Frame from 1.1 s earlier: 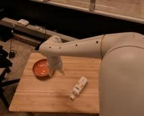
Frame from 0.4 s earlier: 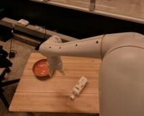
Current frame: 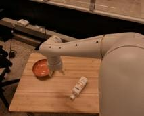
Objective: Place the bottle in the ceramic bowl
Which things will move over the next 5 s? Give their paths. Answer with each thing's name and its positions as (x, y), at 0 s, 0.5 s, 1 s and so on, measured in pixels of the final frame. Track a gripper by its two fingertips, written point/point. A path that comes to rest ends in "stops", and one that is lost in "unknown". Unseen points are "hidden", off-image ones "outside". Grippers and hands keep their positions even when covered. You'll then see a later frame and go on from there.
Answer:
robot's right gripper: (50, 76)/(64, 75) (50, 76)/(64, 75) (50, 76)/(64, 75) (54, 78)/(68, 76) (62, 79)/(76, 78) (68, 81)/(80, 81) (74, 81)/(87, 83) (76, 81)/(88, 85) (75, 82)/(87, 85) (74, 83)/(86, 86) (78, 84)/(83, 85)

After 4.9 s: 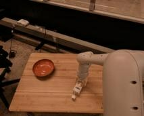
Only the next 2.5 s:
white labeled plastic bottle: (79, 87) (73, 79) (67, 71) (61, 64) (54, 62) (46, 61)
robot's right gripper: (77, 84)/(84, 86) (80, 80)/(81, 80) (71, 70)/(72, 70) (59, 61)/(60, 61) (46, 57)/(49, 56) (38, 58)/(48, 55)

